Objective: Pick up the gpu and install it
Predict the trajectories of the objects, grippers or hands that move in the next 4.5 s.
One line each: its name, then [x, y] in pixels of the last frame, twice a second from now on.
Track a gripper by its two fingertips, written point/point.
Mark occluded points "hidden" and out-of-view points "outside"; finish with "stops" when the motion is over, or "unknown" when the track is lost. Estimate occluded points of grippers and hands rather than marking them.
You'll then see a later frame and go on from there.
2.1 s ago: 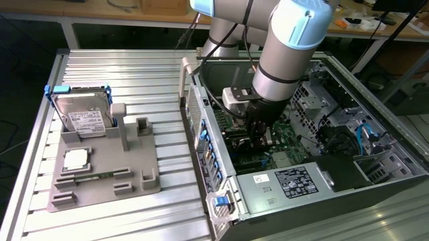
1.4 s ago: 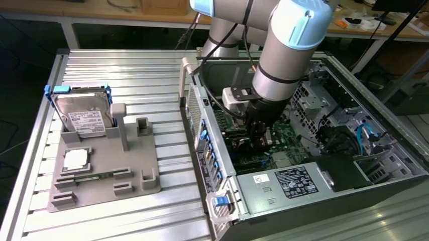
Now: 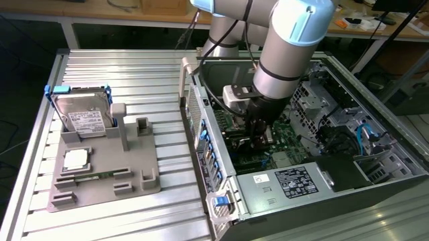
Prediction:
gripper: [246, 138]/[250, 149] [248, 136]/[252, 146] [250, 132]/[254, 143] [251, 130]/[256, 141] [252, 128]/[257, 139] [253, 127]/[258, 137] [255, 131]/[256, 134] stops

